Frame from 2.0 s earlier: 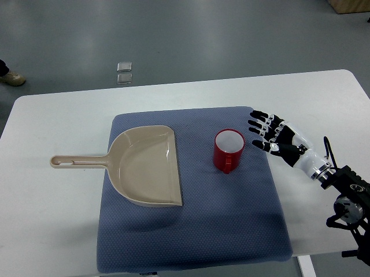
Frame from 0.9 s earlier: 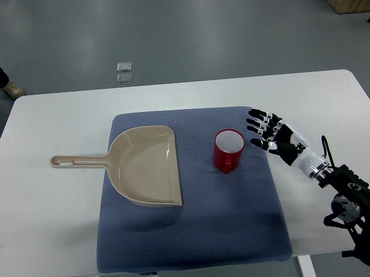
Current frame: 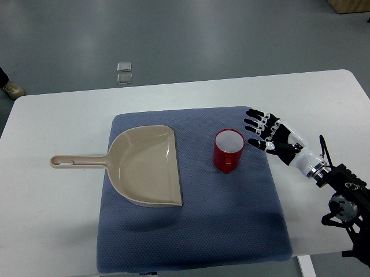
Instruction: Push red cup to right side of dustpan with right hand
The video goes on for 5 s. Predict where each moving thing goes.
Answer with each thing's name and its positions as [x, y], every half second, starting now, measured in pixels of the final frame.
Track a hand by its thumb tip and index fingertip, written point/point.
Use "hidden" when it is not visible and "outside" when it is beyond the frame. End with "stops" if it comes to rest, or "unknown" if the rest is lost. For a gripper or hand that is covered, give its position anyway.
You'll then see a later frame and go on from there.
red cup: [228, 151] [228, 151] [228, 151] [228, 151] [228, 151] [228, 151] [228, 151] [228, 151] [226, 153] [223, 154] [218, 156]
five-fingered robot hand: [249, 140]/[247, 112] [244, 147]/[242, 116] [243, 152]/[239, 119] [242, 156]/[240, 125] [241, 157]/[239, 126] [238, 158]/[236, 126] [235, 160]/[233, 127] [231, 161]/[227, 128] [222, 163]/[218, 130] [216, 165]/[211, 132] [210, 165]/[205, 133]

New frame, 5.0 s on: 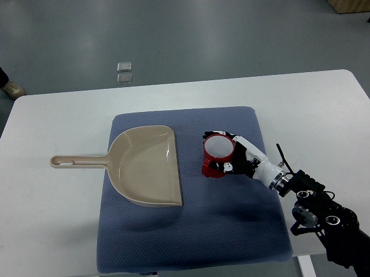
red cup: [218, 156] [212, 157] [206, 160] [206, 156] [201, 160] [197, 158] [192, 161] [188, 164] [190, 166] stops
five-fingered robot hand: [210, 165]/[205, 133] [203, 165]/[198, 134] [198, 167]/[192, 139] [197, 164]/[191, 136] [192, 168]/[187, 140] [189, 167]/[182, 137] [185, 171]/[177, 141] [181, 175]/[172, 145] [180, 181]/[172, 146] stops

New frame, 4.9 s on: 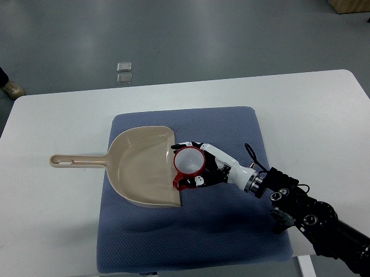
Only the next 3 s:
red cup: [188, 167] [194, 165] [196, 164] [197, 163] stops
five-fingered robot hand: [179, 182]/[171, 147] [190, 177]/[181, 142] [201, 173]/[193, 140] [211, 170]/[205, 138] [225, 162]/[219, 131] [243, 141]/[241, 111] [252, 121]/[257, 93]

